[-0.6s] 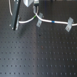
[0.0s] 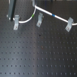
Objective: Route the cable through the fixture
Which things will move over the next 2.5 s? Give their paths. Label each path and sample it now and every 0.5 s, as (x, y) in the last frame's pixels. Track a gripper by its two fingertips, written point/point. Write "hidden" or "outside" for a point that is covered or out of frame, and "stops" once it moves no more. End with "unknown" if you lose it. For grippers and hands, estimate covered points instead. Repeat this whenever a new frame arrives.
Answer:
white cable with colored bands: (42, 10) (42, 15) (43, 17) (43, 17) (42, 17) (43, 19)
robot gripper: (34, 7)/(36, 6) (36, 6)/(37, 5) (38, 7)/(39, 6) (37, 7)/(39, 7) (36, 8)/(38, 7) (37, 11)/(39, 11)

